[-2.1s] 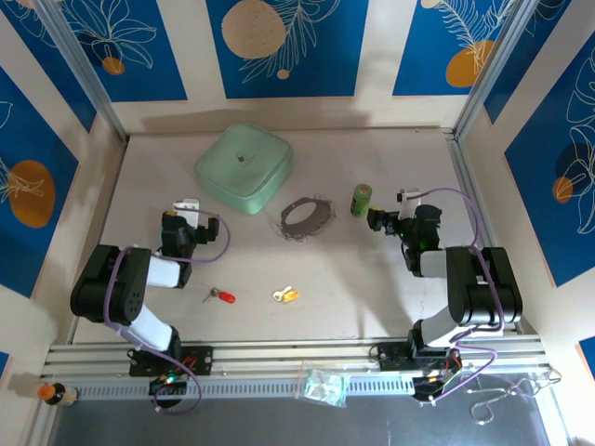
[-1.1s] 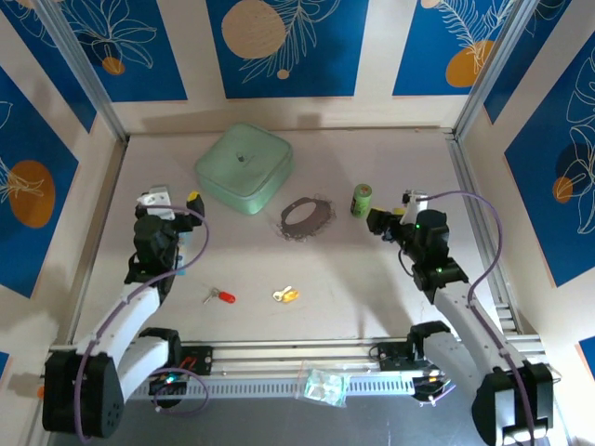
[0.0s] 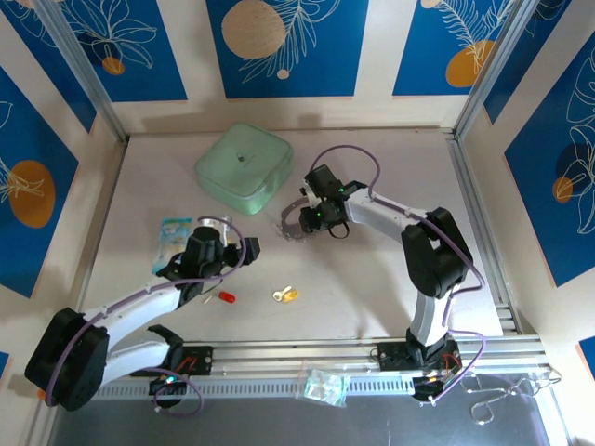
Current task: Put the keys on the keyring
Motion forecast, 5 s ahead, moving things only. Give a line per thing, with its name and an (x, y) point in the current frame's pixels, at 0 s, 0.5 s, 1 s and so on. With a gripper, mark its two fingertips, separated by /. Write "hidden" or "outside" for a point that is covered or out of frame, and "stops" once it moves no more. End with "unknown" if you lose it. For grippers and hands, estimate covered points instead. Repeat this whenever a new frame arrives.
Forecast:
metal keyring plate with small rings: (306, 218) (306, 218) (306, 218) (306, 218) (306, 218) (303, 218) (298, 240) (297, 251) (286, 256) (289, 262) (287, 262)
robot's left gripper: (231, 243)/(255, 242) (227, 240)/(251, 239) (226, 240)/(250, 238) (223, 240)/(247, 239) (222, 240)/(246, 238) (214, 235)/(240, 236) (219, 204)/(240, 214) (250, 207)/(261, 219) (273, 218)/(277, 229) (280, 240)/(281, 251) (280, 247)/(280, 255)
robot's right gripper: (307, 226)/(314, 224) (301, 235)/(307, 233) (307, 236)/(311, 234) (307, 234)/(311, 233) (309, 235)/(311, 235) (309, 228)/(309, 228) (305, 221)/(305, 221) (303, 237)/(303, 237) (293, 243)/(293, 243) (290, 247)/(290, 247) (283, 248)/(283, 248)

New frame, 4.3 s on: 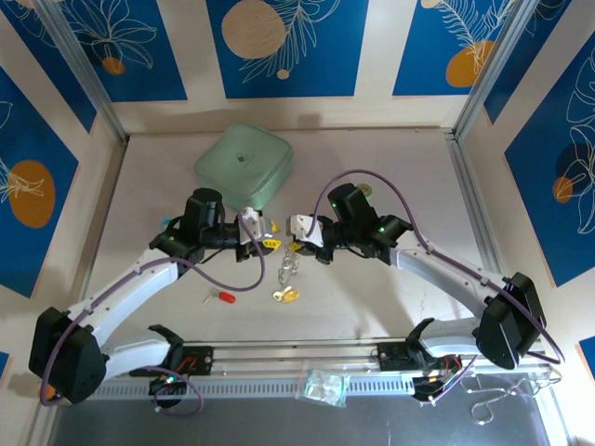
metal keyring plate with small rings: (290, 262) (288, 262) (286, 263) (280, 263) (278, 262) (281, 264) (283, 262) stops
robot's left gripper: (279, 232)/(280, 242) (280, 247)/(280, 254) (278, 246)/(279, 255) (277, 243)/(277, 250) (277, 245)/(278, 250) (278, 250)/(278, 250) (281, 244)/(281, 244) (282, 246)/(282, 246) (282, 246)/(282, 246) (281, 242)/(282, 250) (281, 244)/(282, 252)
robot's right gripper: (292, 245)/(292, 245) (285, 249)/(285, 248) (285, 245)/(285, 245) (285, 247)/(285, 247) (282, 248)/(282, 248) (296, 241)/(298, 229) (294, 250)/(295, 240) (292, 246)/(293, 237) (288, 246)/(289, 241) (288, 245)/(288, 245) (290, 250)/(290, 250)

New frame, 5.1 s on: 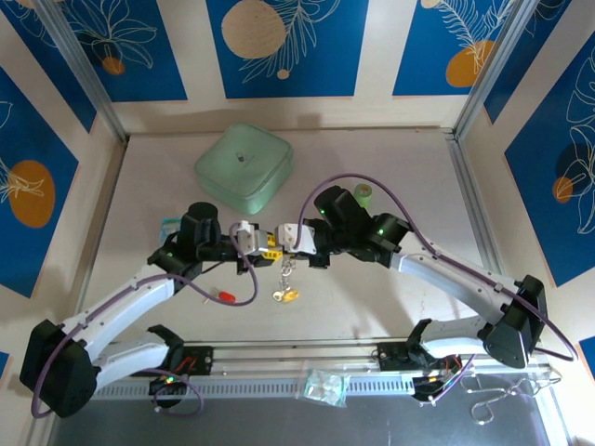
robot's left gripper: (282, 247)/(283, 253) (282, 254)/(282, 254) (282, 256)/(282, 256) (283, 253)/(283, 253) (282, 253)/(282, 253) (283, 254)/(283, 254) (284, 254)/(284, 254) (286, 255)/(286, 255) (286, 256)/(286, 256) (283, 247)/(284, 254) (283, 260)/(283, 260)
robot's right gripper: (288, 250)/(288, 250) (295, 254)/(296, 236) (303, 250)/(305, 236) (295, 260)/(300, 254) (287, 266)/(291, 261) (282, 279)/(284, 267) (298, 259)/(300, 251) (291, 255)/(292, 251) (289, 255)/(289, 254) (290, 253)/(290, 253) (287, 259)/(287, 259)

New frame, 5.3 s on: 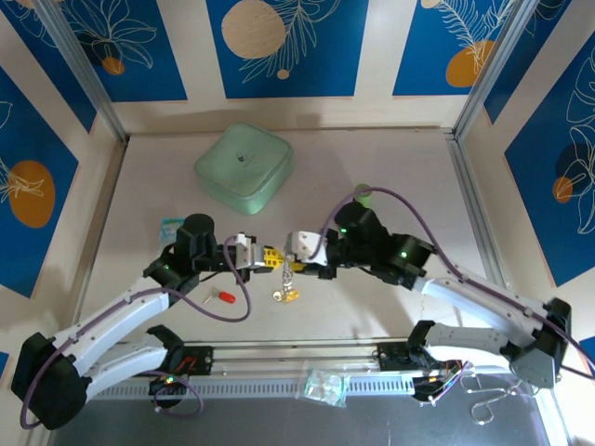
robot's right gripper: (292, 261)/(292, 249) (296, 268)/(297, 258) (291, 267)/(291, 259) (290, 266)/(291, 258) (288, 267)/(289, 261) (289, 262)/(289, 261) (290, 264)/(290, 264) (289, 263)/(289, 263) (296, 267)/(298, 251) (293, 268)/(295, 257) (304, 254)/(309, 243)

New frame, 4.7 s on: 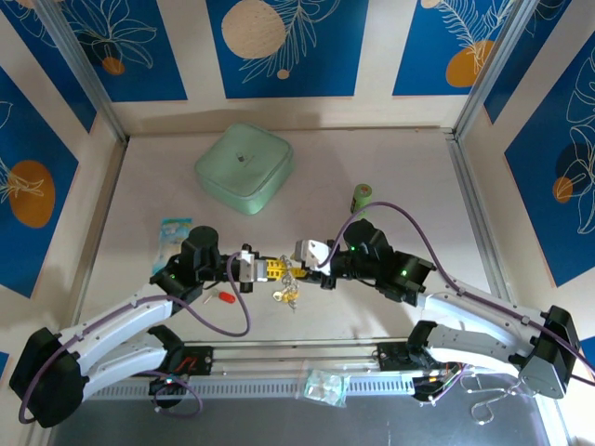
metal keyring plate with small rings: (289, 282) (288, 279) (273, 255) (244, 236) (237, 232) (243, 235) (263, 259) (270, 270) (272, 274) (273, 277) (277, 288)
key with yellow tag: (285, 295) (285, 295) (285, 295) hidden hidden (301, 308) (304, 308) (306, 308) (307, 308) (308, 304) (311, 287)
robot's left gripper: (286, 270)/(286, 270) (285, 267)/(285, 267) (266, 241)/(266, 241) (227, 223)/(227, 223) (220, 222)/(220, 222) (227, 225)/(227, 225) (255, 248)/(255, 248) (262, 256)/(262, 256) (264, 259)/(264, 259) (265, 259)/(265, 259) (270, 269)/(270, 269)
robot's right gripper: (292, 268)/(293, 258) (309, 261)/(316, 252) (307, 284)/(316, 280) (281, 299)/(291, 292) (279, 299)/(286, 293) (308, 298)/(310, 296) (316, 301)/(316, 301) (317, 302)/(317, 302) (314, 304)/(318, 302) (316, 304)/(317, 303) (317, 285)/(317, 284)

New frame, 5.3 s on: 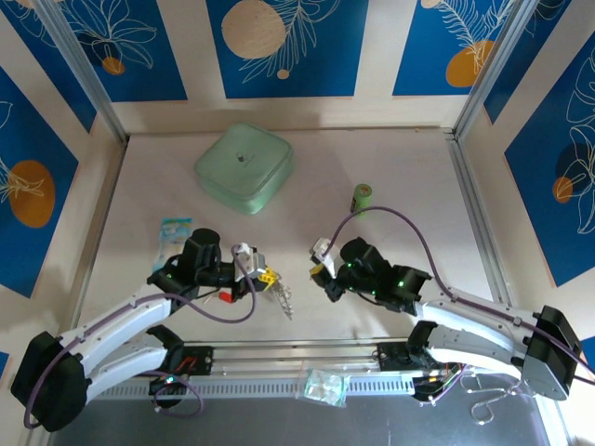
key with yellow tag: (313, 277) (295, 282) (286, 284) (283, 283) (282, 283) (282, 283) (281, 284) stops
robot's right gripper: (314, 271)/(314, 271) (295, 278)/(296, 278) (287, 284)/(287, 283) (284, 282)/(284, 281) (285, 279)/(286, 279) (286, 280)/(286, 279) (285, 282)/(286, 280) (291, 282)/(294, 268) (283, 284)/(283, 273) (281, 283)/(281, 279) (281, 285)/(282, 281)

